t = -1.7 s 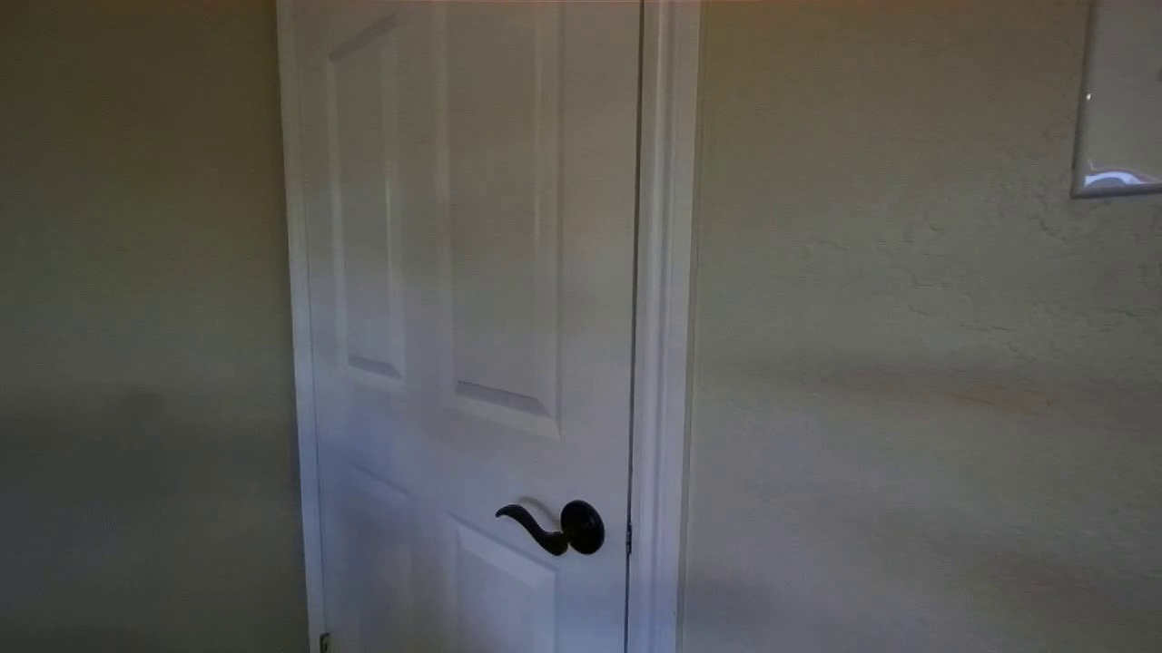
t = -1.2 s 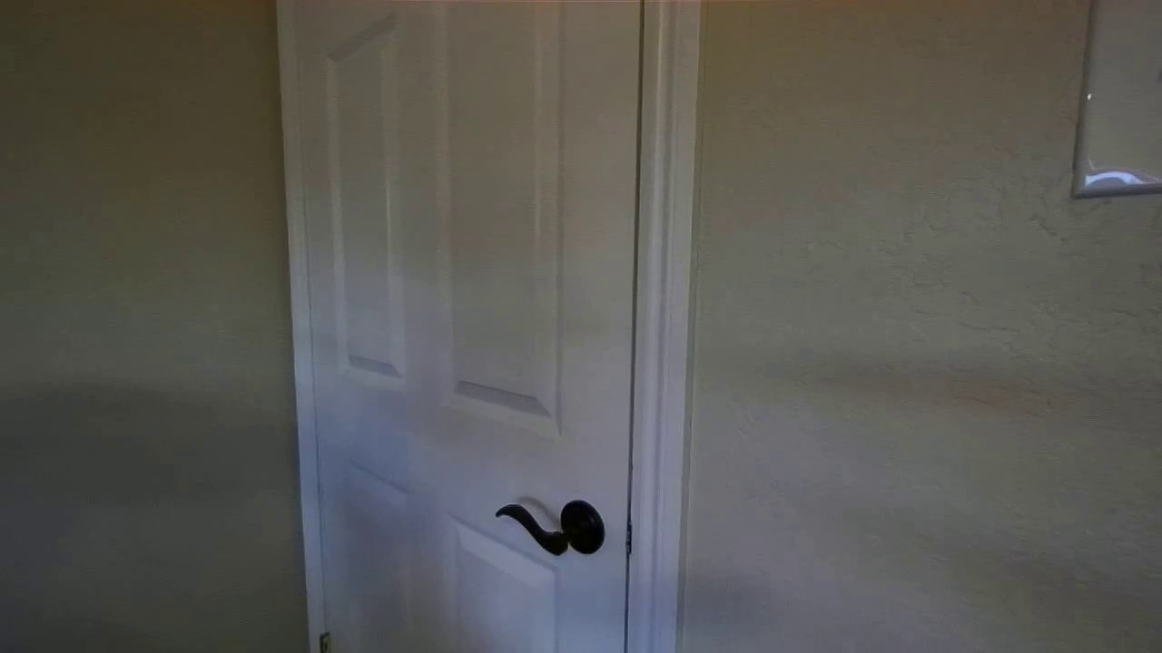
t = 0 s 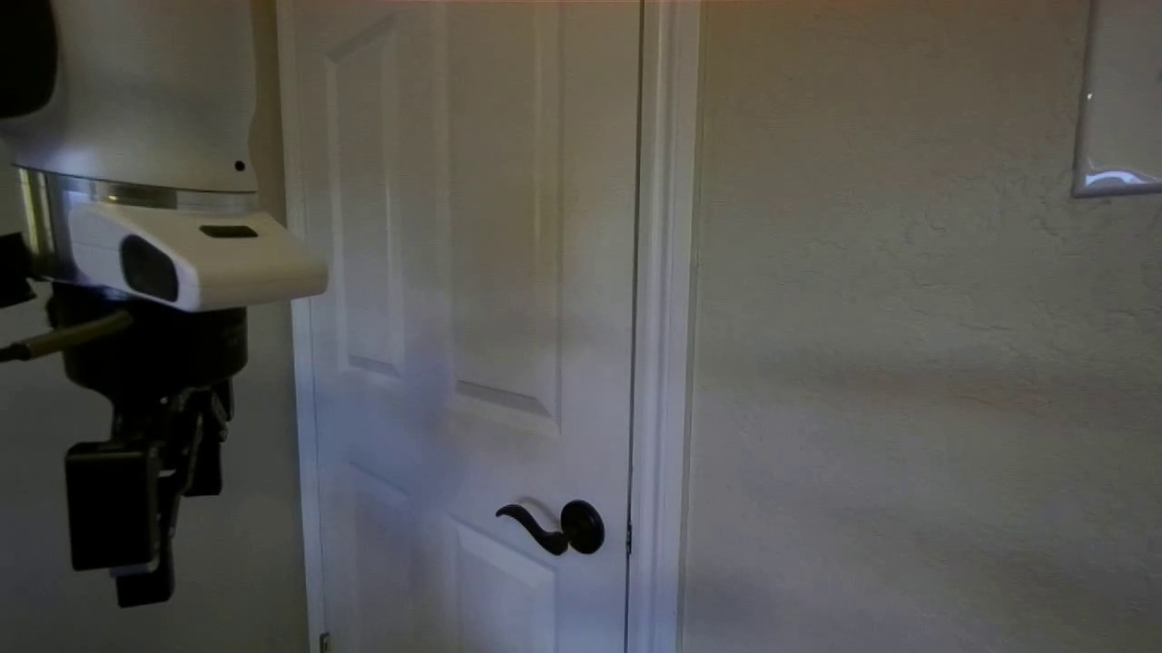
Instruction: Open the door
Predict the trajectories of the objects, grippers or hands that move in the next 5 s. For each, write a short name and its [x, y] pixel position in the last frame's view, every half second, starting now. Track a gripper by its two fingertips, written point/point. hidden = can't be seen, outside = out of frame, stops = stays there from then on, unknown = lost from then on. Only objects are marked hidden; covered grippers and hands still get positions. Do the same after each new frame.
gripper: [154, 594]/[205, 494] [235, 635]/[289, 537] [353, 593]/[402, 519] [432, 535]/[473, 470] [468, 528]/[503, 466] [501, 535]/[526, 484] [521, 546]/[533, 520] [526, 531]/[528, 526] [499, 516]/[510, 489] [477, 502]/[497, 449] [488, 535]/[511, 474]

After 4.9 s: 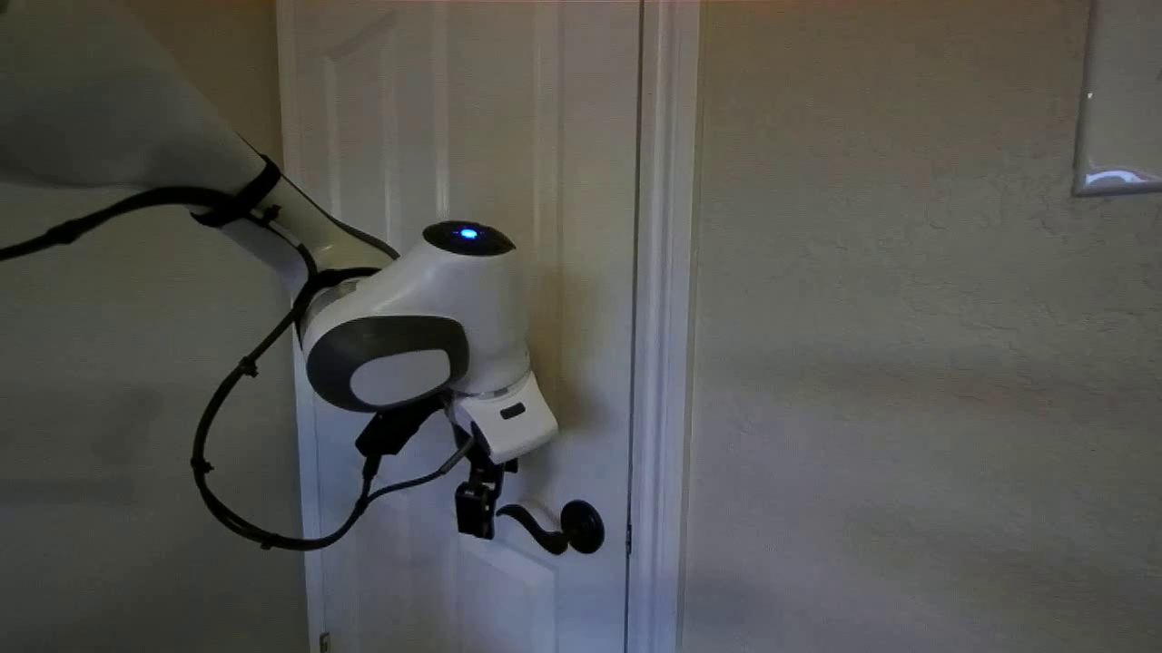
white panelled door with black handle: [472, 326] [472, 326] [472, 326] [472, 326] [472, 326] [470, 326] [468, 326] [455, 326] [439, 326] [424, 326] [412, 326]
gripper: [486, 532]/[509, 471] [498, 542]/[518, 483] [513, 533]/[521, 504] [513, 534]/[519, 513] [510, 545]/[516, 524] [510, 579]/[515, 557] [506, 617]/[511, 593] [466, 611]/[470, 597] [380, 576]/[381, 573] [269, 564]/[283, 531] [176, 539]/[214, 467]

